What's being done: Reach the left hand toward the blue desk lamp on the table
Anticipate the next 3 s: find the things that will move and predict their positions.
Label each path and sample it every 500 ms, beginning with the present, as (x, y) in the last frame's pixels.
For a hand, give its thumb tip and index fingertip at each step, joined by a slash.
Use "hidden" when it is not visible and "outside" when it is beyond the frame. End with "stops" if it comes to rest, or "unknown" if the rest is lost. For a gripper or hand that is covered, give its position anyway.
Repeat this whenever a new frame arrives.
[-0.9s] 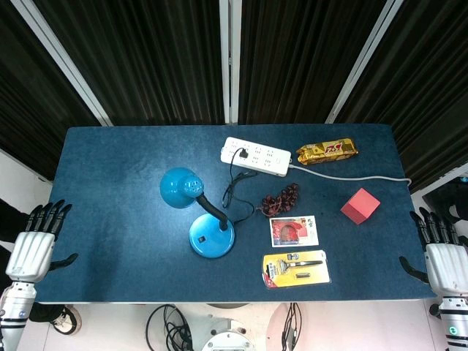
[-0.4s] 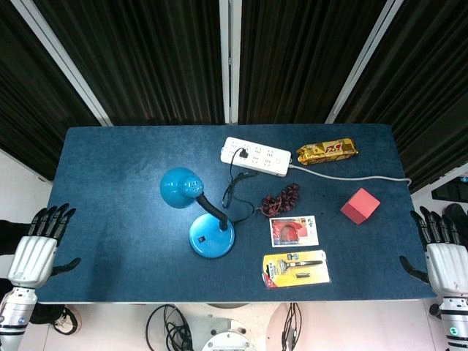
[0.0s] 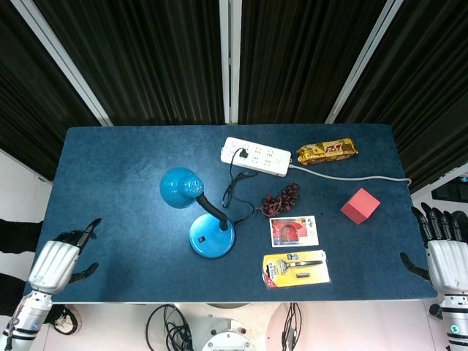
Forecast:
left robot hand: (97, 265)/(100, 219) (143, 265)/(159, 234) (171, 264)/(192, 238) (180, 263)/(202, 238) (180, 263)/(203, 238) (176, 260)/(198, 234) (162, 249)/(178, 216)

